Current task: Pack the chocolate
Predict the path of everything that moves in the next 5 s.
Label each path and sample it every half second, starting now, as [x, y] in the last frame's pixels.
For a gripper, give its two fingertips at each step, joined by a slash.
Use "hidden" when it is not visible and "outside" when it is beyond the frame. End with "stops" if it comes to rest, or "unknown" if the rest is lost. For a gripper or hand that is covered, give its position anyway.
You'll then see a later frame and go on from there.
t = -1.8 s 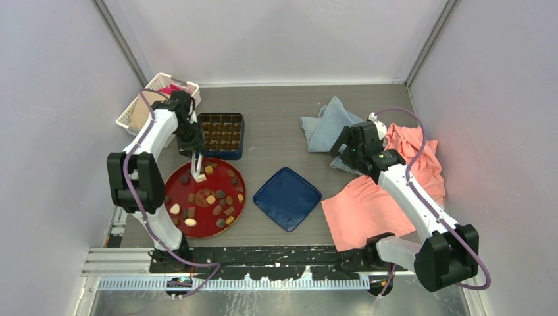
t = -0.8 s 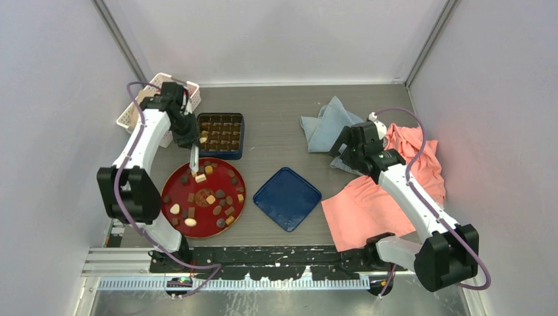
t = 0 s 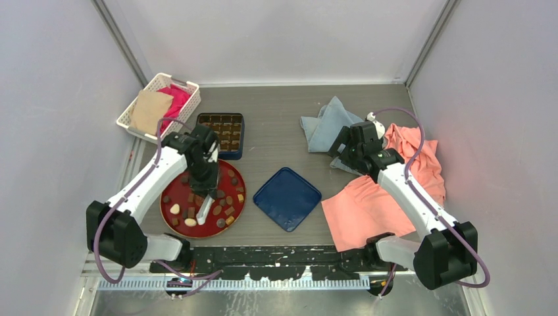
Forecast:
metal tongs: [208, 199] [211, 203] [219, 202] [224, 201] [223, 198] [223, 196] [214, 189] [201, 177] [195, 164] [196, 161] [196, 158]
robot's left gripper: [209, 198]/[214, 198] [208, 207]/[214, 206] [216, 202]/[225, 201] [220, 204]/[229, 204] [220, 202]/[231, 202] [220, 198]/[229, 199] [214, 190]/[222, 191] [196, 177]/[205, 176] [194, 168]/[203, 166] [193, 166]/[201, 164] [193, 164]/[201, 162]

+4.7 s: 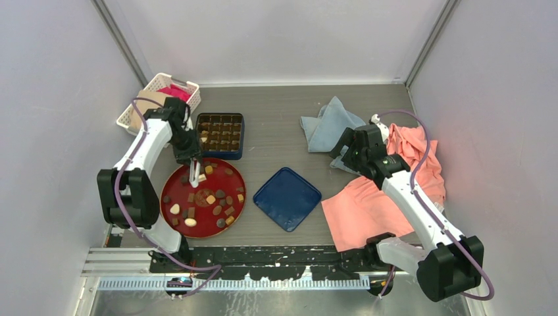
metal tongs: [196, 159] [196, 157] [197, 156] [197, 155] [197, 155] [196, 154] [203, 158] [206, 180] [212, 198] [218, 207] [221, 212]
robot's left gripper: [193, 165]/[201, 163] [193, 163]/[201, 161] [194, 162]/[202, 160] [193, 161]/[201, 158] [193, 161]/[202, 159] [192, 160]/[200, 158] [197, 154]/[204, 153] [207, 182]/[214, 182] [212, 199]/[218, 199] [216, 211]/[222, 212] [220, 214]/[226, 214]

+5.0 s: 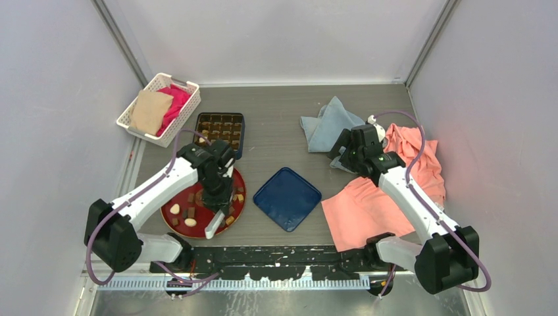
metal tongs: [221, 212] [226, 214] [224, 213] [224, 213] [225, 213] [225, 213] [221, 200] [207, 165] [208, 136] stops
robot's left gripper: [221, 214]/[227, 214] [224, 216]/[231, 217] [222, 215]/[230, 216] [218, 215]/[227, 215] [220, 215]/[230, 216] [221, 215]/[231, 216] [223, 210]/[231, 211] [208, 168]/[216, 167] [207, 139]/[214, 137] stops

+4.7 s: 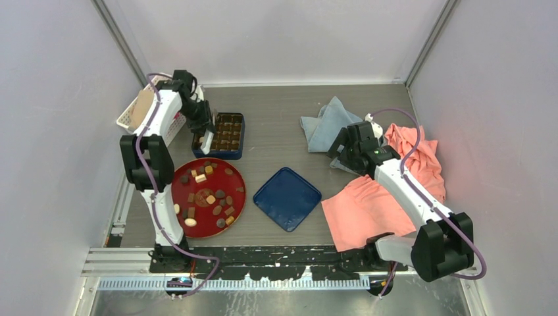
metal tongs: [210, 132] [210, 133] [210, 134] [210, 133] [207, 129] [205, 140] [205, 176] [206, 208] [210, 210] [213, 211] [214, 205]
robot's left gripper: [209, 135]/[215, 133] [209, 136]/[215, 134] [209, 136]/[215, 134] [208, 137]/[216, 134] [208, 131]/[212, 130] [212, 147]/[217, 147] [205, 194]/[210, 193] [205, 211]/[211, 210] [206, 212]/[216, 210] [210, 214]/[221, 212] [214, 211]/[221, 210]

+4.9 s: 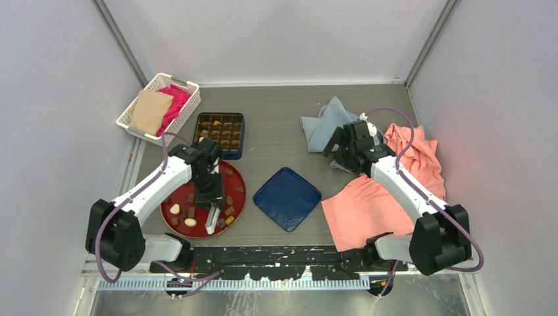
metal tongs: [214, 210] [212, 178] [209, 146] [208, 139] [208, 139] [208, 139] [208, 139] [205, 139] [203, 153] [209, 177] [215, 200]
robot's left gripper: [213, 211]/[221, 210] [215, 194]/[222, 193] [207, 147]/[214, 145] [205, 141]/[211, 139] [207, 143]/[213, 141] [207, 143]/[213, 141] [206, 143]/[214, 141] [208, 141]/[211, 140] [204, 168]/[209, 168] [207, 208]/[212, 208] [218, 216]/[223, 216]

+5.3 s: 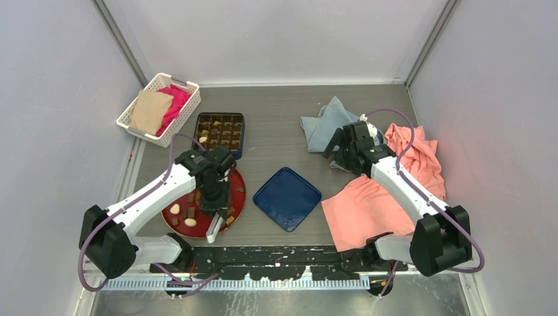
metal tongs: [219, 216] [221, 220] [219, 217] [220, 217] [221, 218] [221, 219] [223, 205] [220, 179] [210, 153] [210, 145] [208, 147]
robot's left gripper: [217, 218]/[225, 218] [217, 219]/[226, 220] [215, 216]/[224, 216] [216, 216]/[226, 216] [218, 218]/[227, 218] [217, 219]/[227, 219] [224, 206]/[233, 206] [214, 172]/[223, 171] [208, 155]/[215, 153] stops

